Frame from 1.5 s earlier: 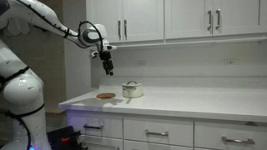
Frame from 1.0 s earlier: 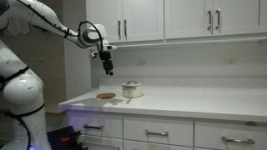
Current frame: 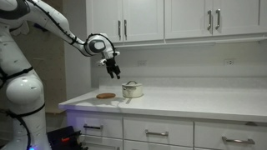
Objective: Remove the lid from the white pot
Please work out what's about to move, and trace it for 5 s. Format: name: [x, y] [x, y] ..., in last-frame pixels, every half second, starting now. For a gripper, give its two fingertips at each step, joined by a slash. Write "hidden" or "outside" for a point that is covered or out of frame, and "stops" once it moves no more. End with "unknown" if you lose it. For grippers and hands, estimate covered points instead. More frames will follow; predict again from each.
gripper: [119, 78]/[113, 78] [121, 79]/[115, 79] [125, 76]/[118, 77] [128, 76]/[122, 77] [133, 77]/[126, 78] [135, 79]/[128, 80] [136, 79]/[129, 80] [136, 78]/[129, 79] [135, 80]/[129, 81] [135, 83]/[129, 83] [134, 83]/[131, 83]

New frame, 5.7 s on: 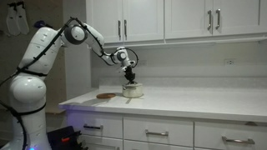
white pot lid with metal handle: [132, 84] [129, 81] [126, 78] [123, 76] [117, 78] [112, 80] [107, 81] [103, 83] [100, 86] [98, 88] [99, 89]
gripper: [133, 83]/[132, 83] [134, 80]/[132, 80] [131, 76]/[129, 76] [124, 75]/[123, 75] [119, 77]/[117, 77] [113, 80]/[110, 80] [108, 81]/[106, 81] [104, 83]/[101, 83] [101, 85]/[98, 85] [100, 86]/[97, 86] [101, 88]/[99, 88]

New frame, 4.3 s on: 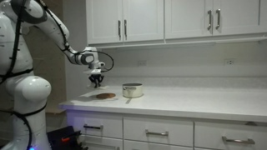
white pot lid with metal handle: [97, 87] [99, 88] [100, 90] [102, 91] [103, 92] [104, 94] stops
gripper: [100, 86]/[97, 86] [101, 88]/[98, 88] [102, 88]/[100, 89] [105, 89]/[102, 90] [106, 91]/[104, 91] [106, 92]/[104, 92] [107, 92]/[104, 93] [107, 92]/[104, 92] [111, 88]/[103, 89] [116, 83]/[108, 84] [116, 75]/[108, 76]

